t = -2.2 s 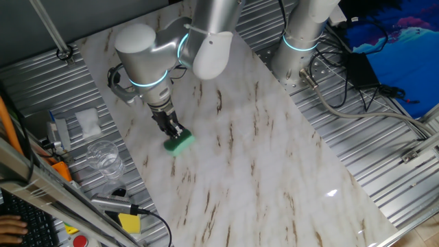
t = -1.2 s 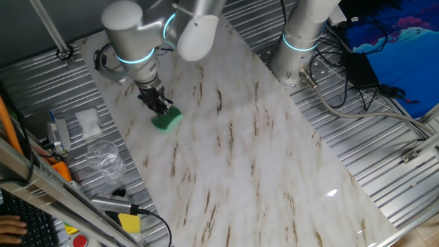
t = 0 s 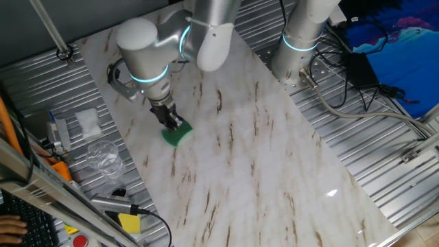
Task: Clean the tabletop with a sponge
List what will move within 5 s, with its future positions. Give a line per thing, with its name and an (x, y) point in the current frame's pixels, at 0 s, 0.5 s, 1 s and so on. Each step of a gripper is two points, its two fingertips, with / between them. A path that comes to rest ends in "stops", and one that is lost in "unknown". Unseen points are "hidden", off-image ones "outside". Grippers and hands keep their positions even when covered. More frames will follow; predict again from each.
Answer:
gripper: (172, 130)/(172, 130) (172, 131)/(172, 131) (172, 131)/(172, 131) (172, 131)/(172, 131) (172, 131)/(172, 131) (175, 133)/(169, 130) (180, 134)/(164, 127) stops

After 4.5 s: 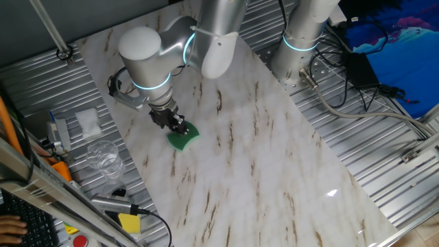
gripper: (181, 134)/(162, 126) (179, 134)/(165, 128) (179, 134)/(165, 127) (179, 134)/(166, 128) (179, 134)/(166, 128) (184, 140)/(171, 132) stops

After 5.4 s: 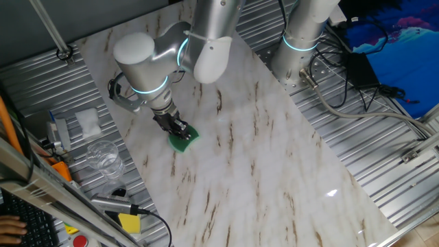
gripper: (182, 138)/(173, 134) (182, 138)/(173, 134) (182, 138)/(173, 134) (182, 137)/(173, 133) (184, 114)/(175, 109) (180, 99)/(170, 95) (174, 102)/(164, 99) (175, 102)/(166, 99) (176, 103)/(163, 98) (176, 104)/(163, 96) (157, 99)/(143, 92)

